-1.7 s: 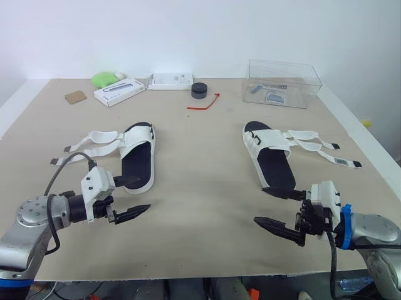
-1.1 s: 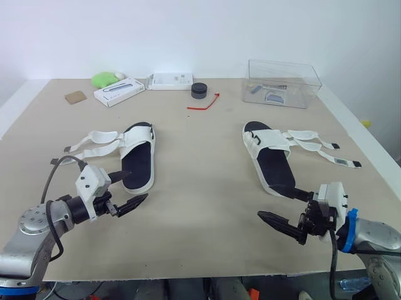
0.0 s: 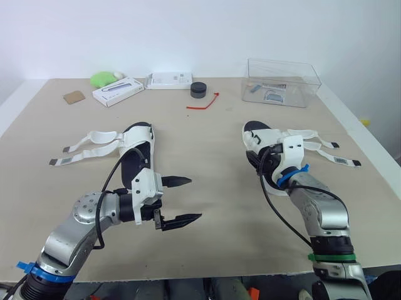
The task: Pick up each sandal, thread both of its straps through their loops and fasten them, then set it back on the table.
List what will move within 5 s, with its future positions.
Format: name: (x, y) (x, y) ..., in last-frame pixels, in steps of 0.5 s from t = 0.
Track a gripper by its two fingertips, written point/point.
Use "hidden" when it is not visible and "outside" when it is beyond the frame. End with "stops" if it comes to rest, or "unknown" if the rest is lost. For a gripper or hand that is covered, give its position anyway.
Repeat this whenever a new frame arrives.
white and black sandal: (276, 155) (249, 168) (223, 182) (219, 190) (217, 193) (216, 193) (217, 193) (218, 194) (215, 193) stops
left gripper: (192, 181)/(202, 214) (181, 177)/(191, 210) (170, 174)/(180, 205) (169, 176)/(179, 207) (171, 179)/(180, 211) (173, 178)/(182, 208) (176, 182)/(180, 199) (179, 189)/(177, 192) (180, 192)/(178, 195) stops
right gripper: (266, 148)/(246, 151) (245, 168)/(230, 174) (225, 189)/(214, 197) (224, 199)/(214, 211) (226, 204)/(219, 222) (233, 191)/(232, 213) (233, 173)/(232, 183) (227, 160)/(220, 155) (224, 156)/(216, 147) (222, 151)/(212, 139) (218, 145)/(209, 135)

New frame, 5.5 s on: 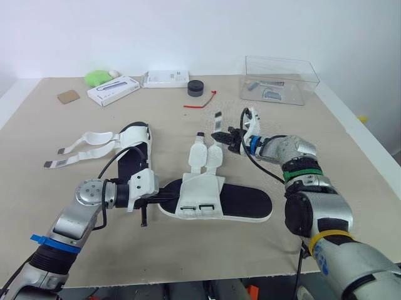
white and black sandal: (214, 193) (214, 193) (214, 195) (214, 195) (215, 194) (216, 194) (215, 192) (214, 189) (214, 186) (215, 184) (216, 183)
left gripper: (180, 196)/(178, 199) (181, 196)/(179, 199) (183, 196)/(180, 199) (184, 196)/(181, 199) (184, 196)/(182, 199) (185, 195)/(182, 198) (185, 193)/(183, 196) (186, 190)/(183, 194) stops
right gripper: (215, 139)/(211, 135) (207, 151)/(201, 154) (197, 191)/(199, 194) (208, 192)/(210, 203) (224, 182)/(223, 204) (220, 226)/(216, 241) (216, 224)/(213, 235) (213, 221)/(209, 229) (209, 219)/(206, 223) (212, 183)/(209, 182) (212, 172)/(209, 170)

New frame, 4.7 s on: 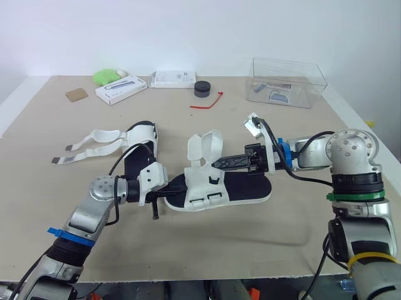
white and black sandal: (216, 183) (216, 183) (216, 183) (216, 184) (216, 184) (217, 184) (217, 184) (219, 185) (221, 187) (224, 190) (225, 191)
right gripper: (214, 166)/(211, 164) (211, 176)/(207, 174) (210, 172)/(207, 171) (211, 177)/(208, 176) (211, 178)/(208, 177) (209, 178)/(206, 177) (212, 179)/(209, 178) (212, 180)/(209, 179) (214, 184)/(211, 183) (214, 185)/(211, 184) (214, 189)/(211, 188)

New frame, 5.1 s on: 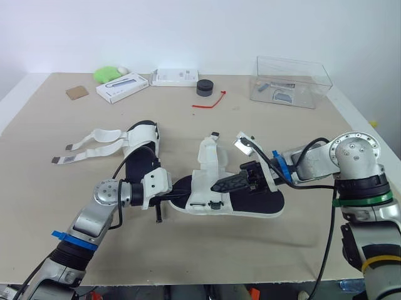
white and black sandal: (225, 191) (226, 193) (226, 193) (226, 193) (226, 193) (225, 192) (221, 184) stops
right gripper: (214, 189)/(211, 189) (211, 185)/(207, 184) (212, 185)/(209, 185) (213, 189)/(210, 188) (228, 195)/(221, 207) (235, 217)/(229, 236) (226, 201)/(217, 219) (218, 207)/(213, 212) (222, 229)/(220, 232) (229, 250)/(227, 253) (231, 251)/(228, 254)

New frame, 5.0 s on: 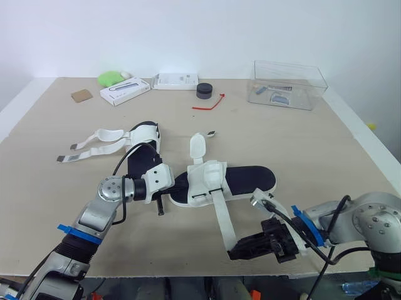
right gripper: (231, 251)/(228, 254) (238, 219)/(241, 250) (224, 201)/(235, 227) (214, 207)/(225, 224) (211, 208)/(220, 219) (213, 206)/(215, 209) (213, 189)/(213, 192) (213, 172)/(211, 174) (215, 148)/(206, 157) (215, 135)/(202, 148) (209, 147)/(204, 152)

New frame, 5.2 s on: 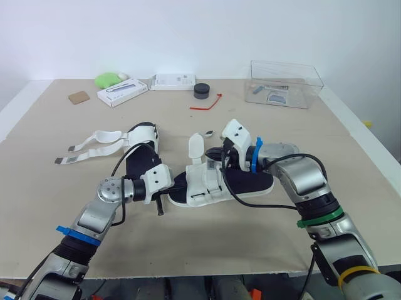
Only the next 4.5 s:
white and black sandal: (219, 181) (219, 181) (219, 182) (219, 183) (220, 183) (221, 186) (224, 189) stops
right gripper: (207, 152)/(204, 154) (204, 140)/(198, 139) (194, 144)/(186, 140) (187, 146)/(175, 139) (185, 143)/(176, 138) (181, 150)/(179, 152) (181, 162)/(182, 168) (187, 169)/(192, 182) (194, 174)/(203, 196) (192, 149)/(194, 176)

